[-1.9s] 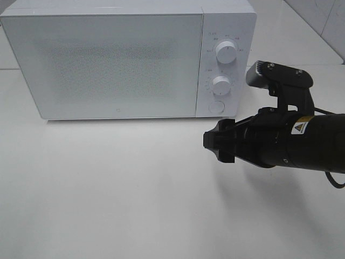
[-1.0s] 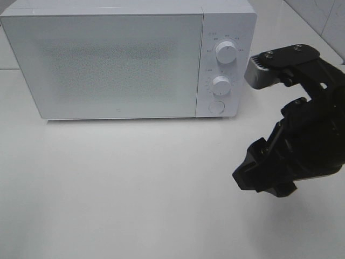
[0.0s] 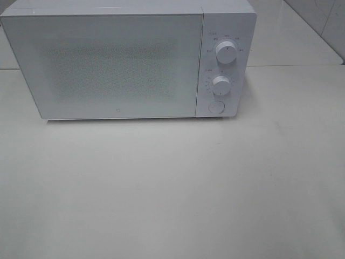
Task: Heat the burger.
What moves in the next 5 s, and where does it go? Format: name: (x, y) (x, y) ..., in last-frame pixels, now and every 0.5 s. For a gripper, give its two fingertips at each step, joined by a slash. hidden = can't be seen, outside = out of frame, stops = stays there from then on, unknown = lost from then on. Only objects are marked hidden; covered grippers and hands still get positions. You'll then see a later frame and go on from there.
black robot gripper: outside outside outside outside outside outside outside (321, 107)/(324, 100) (274, 149)/(278, 142) (235, 148)/(239, 141) (233, 125)/(235, 117)

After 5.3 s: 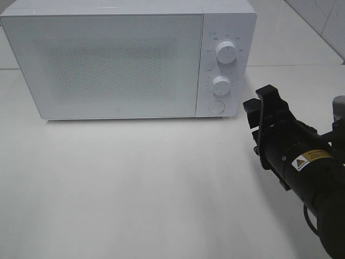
white microwave door: (109, 66) (109, 66) (109, 66) (109, 66) (109, 66) (109, 66) (109, 66) (109, 66) (109, 67) (90, 100) (56, 125)
black robot gripper: (250, 115)/(247, 106) (250, 132)/(249, 125) (233, 143)/(232, 137) (227, 128)/(226, 123) (221, 117)/(221, 112) (218, 113)/(218, 109) (216, 110)/(216, 106) (213, 109)/(213, 105) stops

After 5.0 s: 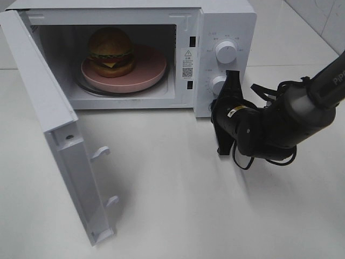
white microwave door: (56, 125) (44, 131) (40, 133) stops
black robot gripper: (213, 108)/(213, 104) (210, 117)/(210, 113) (206, 126)/(208, 123) (206, 140)/(208, 134) (214, 149)/(218, 140) (226, 153)/(234, 143) (216, 150)/(226, 139) (201, 146)/(213, 134) (186, 141)/(199, 129) (170, 131)/(184, 119) (157, 123)/(169, 109)

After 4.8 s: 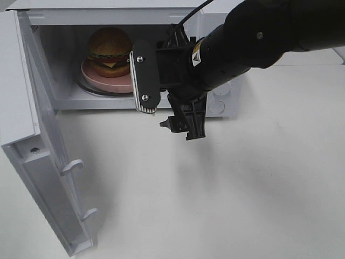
burger: (111, 52) (111, 52) (111, 52) (111, 52) (111, 52) (111, 52) (111, 52) (111, 52) (113, 52) (120, 52) (118, 54)
black robot gripper: (161, 125)/(174, 113) (151, 120)/(162, 103) (141, 117)/(155, 94) (132, 113)/(145, 87) (129, 109)/(141, 82) (127, 105)/(138, 78) (127, 102)/(137, 76) (129, 100)/(137, 75) (131, 95)/(137, 80) (133, 90)/(136, 83) (132, 93)/(135, 86)

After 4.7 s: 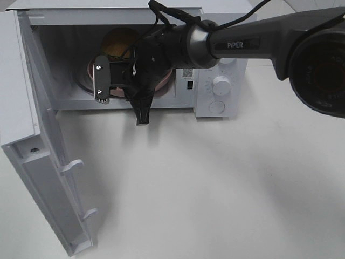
pink plate: (130, 71) (125, 74) (128, 76) (130, 74) (129, 80) (127, 85) (133, 94) (144, 101) (164, 106) (185, 111) (215, 121)
burger: (123, 53) (115, 55) (119, 58) (121, 56) (117, 61) (113, 66) (117, 74) (127, 80) (145, 82) (165, 84) (196, 92)
black robot gripper: (133, 91)/(136, 84) (131, 94)/(134, 87) (134, 96)/(136, 89) (137, 95)/(140, 88) (141, 101)/(144, 94) (145, 106)/(148, 99) (154, 115)/(157, 108) (168, 122)/(171, 115) (192, 130)/(195, 123) (219, 140)/(222, 133) (255, 153)/(258, 145)

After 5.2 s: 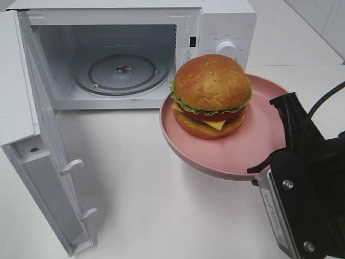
pink plate: (229, 126) (285, 134) (322, 127) (341, 120) hidden hidden hidden hidden hidden (344, 219) (344, 219)
burger: (211, 97) (266, 102) (293, 98) hidden hidden hidden hidden hidden hidden hidden hidden
black robot gripper: (271, 159)/(275, 151) (330, 165)/(334, 156) (344, 157)/(344, 149) (344, 152)/(344, 145) outside outside outside (341, 212)/(343, 206) (335, 215)/(339, 209) (329, 214)/(334, 204) (318, 214)/(325, 197)

